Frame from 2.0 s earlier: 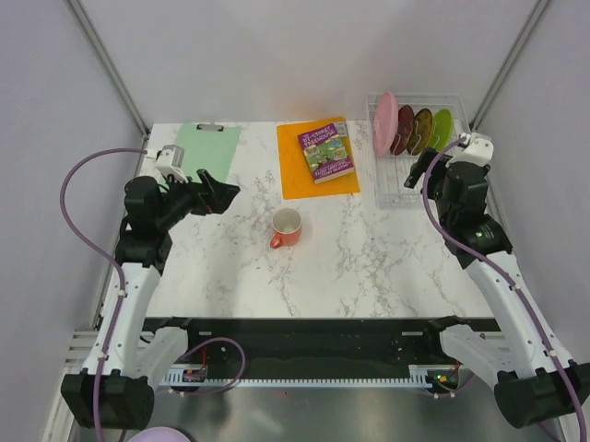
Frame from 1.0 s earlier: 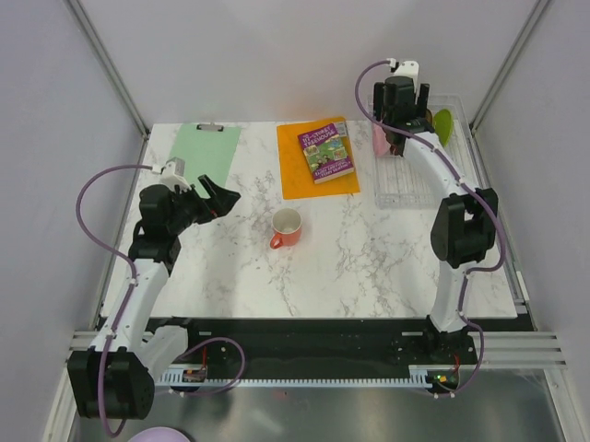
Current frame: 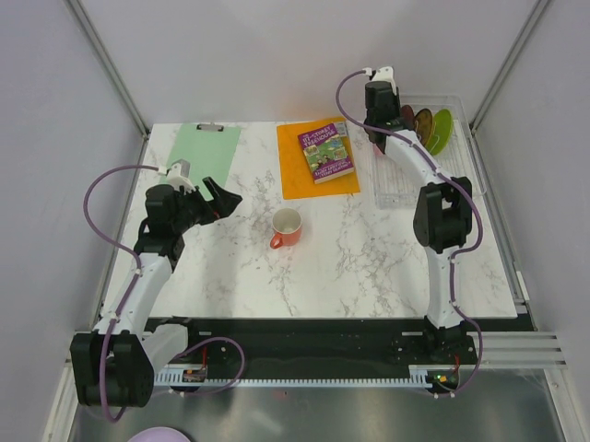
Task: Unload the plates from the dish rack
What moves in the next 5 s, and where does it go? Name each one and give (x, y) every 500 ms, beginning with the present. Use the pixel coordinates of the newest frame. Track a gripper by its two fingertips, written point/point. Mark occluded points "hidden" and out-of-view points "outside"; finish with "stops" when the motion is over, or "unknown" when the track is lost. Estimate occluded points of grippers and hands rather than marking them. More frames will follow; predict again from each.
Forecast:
pink plate: (384, 123) (385, 123) (398, 94) (349, 113) (291, 183) (265, 202) (242, 208) (221, 222) (226, 232) stops
robot's left gripper: (218, 203)/(239, 197) (217, 205)/(239, 198) (215, 210)/(237, 202) (223, 206)/(242, 199) (228, 207)/(245, 203) (235, 204)/(241, 203) (211, 209)/(211, 209) (194, 233)/(195, 233) (198, 241)/(204, 236) (190, 246)/(208, 230) (207, 218)/(227, 208)
robot's right gripper: (392, 113)/(399, 112) (401, 115)/(401, 115) (414, 91)/(414, 91) (398, 103)/(398, 103) (327, 171)/(327, 171) (301, 191)/(301, 191) (299, 192)/(325, 185) (335, 198)/(364, 194) (344, 200)/(373, 197) (362, 188)/(393, 185) (408, 129)/(434, 133)

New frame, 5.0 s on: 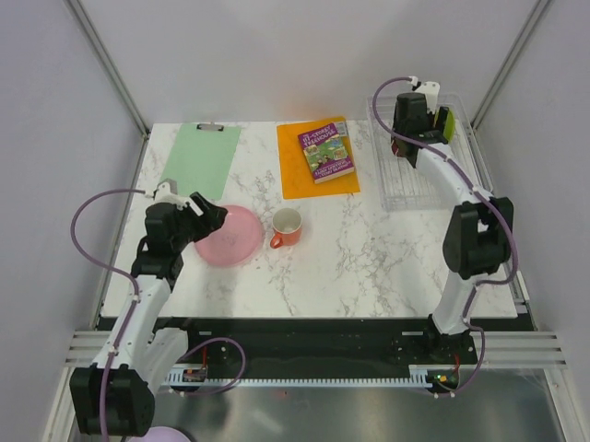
dark red floral plate: (403, 131) (403, 131) (404, 130) (402, 129) hidden (381, 114) (312, 178) (262, 203) (258, 208) (241, 213) (226, 222)
robot's left gripper: (205, 220)/(225, 210) (220, 207)/(239, 202) (221, 206)/(239, 201) (221, 207)/(239, 202) (219, 205)/(238, 200) (220, 205)/(238, 201) (224, 211)/(241, 207) (229, 214)/(245, 210) (239, 210)/(239, 210) (223, 212)/(223, 212) (207, 222)/(207, 222)
robot's right gripper: (408, 130)/(435, 134) (404, 129)/(422, 130) (417, 123)/(417, 123) (415, 123)/(415, 123) (426, 114)/(426, 114) (406, 106)/(406, 106) (330, 168)/(330, 168) (285, 192)/(285, 192) (280, 202)/(280, 202) (278, 200)/(295, 199) (330, 186)/(351, 186)

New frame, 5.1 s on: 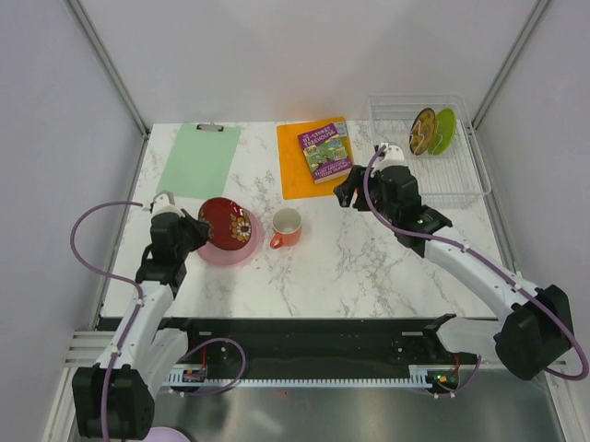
dark red floral plate: (224, 224) (226, 230) (227, 233) stops
yellow patterned plate with brown rim: (421, 132) (421, 132) (421, 132) (421, 132) (421, 132) (421, 132) (422, 131) (423, 130) hidden hidden (311, 190)
robot's left gripper: (206, 225)/(206, 225) (208, 231)/(208, 231) (199, 238)/(215, 228) (196, 240)/(217, 228) (208, 209)/(229, 202) (218, 205)/(237, 200) (218, 204)/(238, 200) (219, 204)/(238, 200) (217, 204)/(236, 200) (216, 204)/(235, 202) (226, 213)/(243, 210)
robot's right gripper: (335, 189)/(356, 189) (345, 192)/(366, 192) (353, 192)/(375, 192) (377, 164)/(405, 166) (426, 123)/(451, 127) (429, 122)/(450, 124) (426, 129)/(442, 129) (432, 126)/(433, 126) (446, 119)/(447, 119) (400, 128)/(401, 128) (324, 188)/(325, 188)

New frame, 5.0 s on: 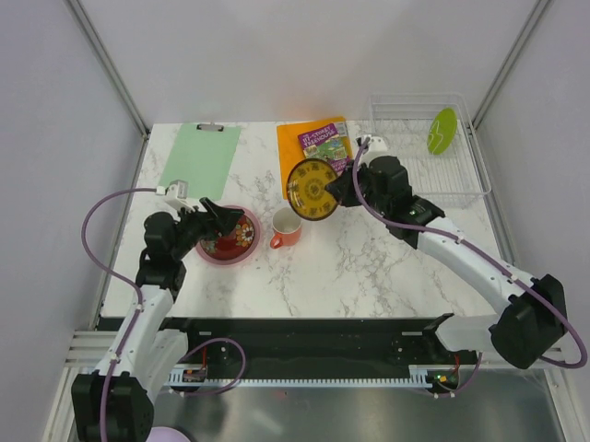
yellow patterned plate with brown rim: (313, 189) (276, 211) (266, 210) (255, 212) (238, 223) (228, 231) (230, 233) stops
robot's left gripper: (225, 213)/(242, 210) (235, 213)/(252, 212) (246, 209)/(246, 209) (226, 207)/(226, 207) (207, 223)/(207, 223) (208, 232)/(208, 232) (200, 248)/(221, 235) (213, 209)/(234, 202) (230, 206)/(249, 201) (237, 208)/(254, 203) (239, 208)/(256, 204)
robot's right gripper: (328, 186)/(329, 186) (286, 208)/(287, 208) (281, 207)/(282, 207) (293, 198)/(310, 196) (334, 193)/(354, 192) (341, 199)/(362, 198) (348, 200)/(370, 198) (414, 146)/(441, 152) (439, 129)/(461, 135) (449, 124)/(464, 127) (453, 128)/(453, 128)

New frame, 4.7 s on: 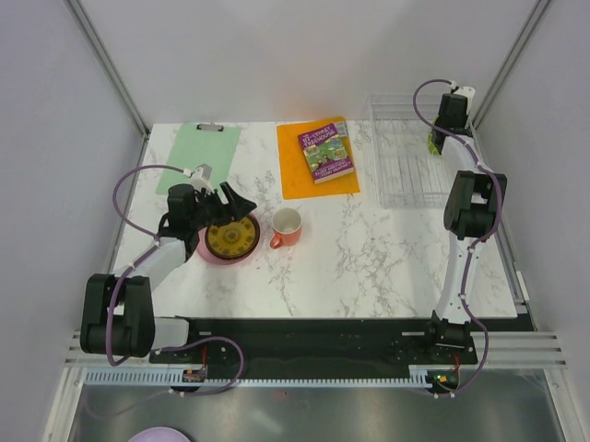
lime green plate: (441, 132) hidden hidden (380, 153) (367, 163) (355, 175) (326, 174) (267, 189) (232, 220) (231, 230) (231, 233)
robot's left gripper: (238, 209)/(255, 204) (239, 208)/(255, 204) (241, 200)/(259, 196) (289, 170)/(304, 169) (321, 177)/(331, 176) (337, 181)/(341, 181) (325, 183)/(325, 183) (230, 185)/(230, 184) (221, 228)/(221, 228) (217, 238)/(221, 234) (211, 243)/(227, 226)
robot's right gripper: (452, 131)/(457, 132) (451, 129)/(451, 129) (482, 105)/(482, 105) (416, 134)/(416, 134) (380, 168)/(380, 168) (365, 181)/(366, 181) (362, 185)/(375, 190) (366, 194)/(382, 199) (365, 198)/(380, 204) (362, 205)/(378, 210) (362, 207)/(378, 212)

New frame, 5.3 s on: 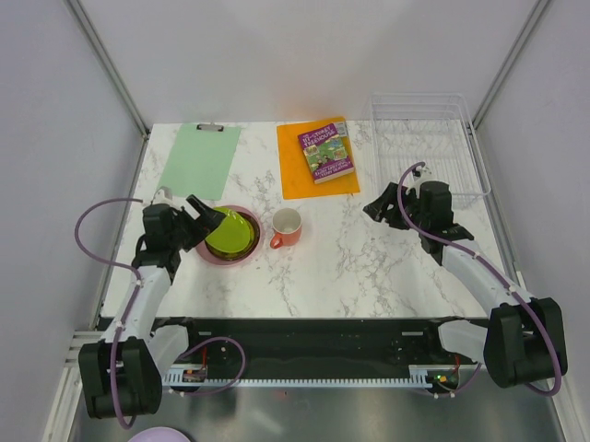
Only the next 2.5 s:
robot's left gripper: (204, 231)/(223, 215) (204, 235)/(224, 219) (204, 240)/(225, 224) (194, 229)/(217, 213) (182, 205)/(209, 198) (191, 199)/(221, 197)
robot's right gripper: (365, 209)/(382, 213) (368, 212)/(385, 216) (368, 212)/(386, 216) (371, 215)/(390, 218) (396, 201)/(420, 204) (412, 195)/(438, 200)

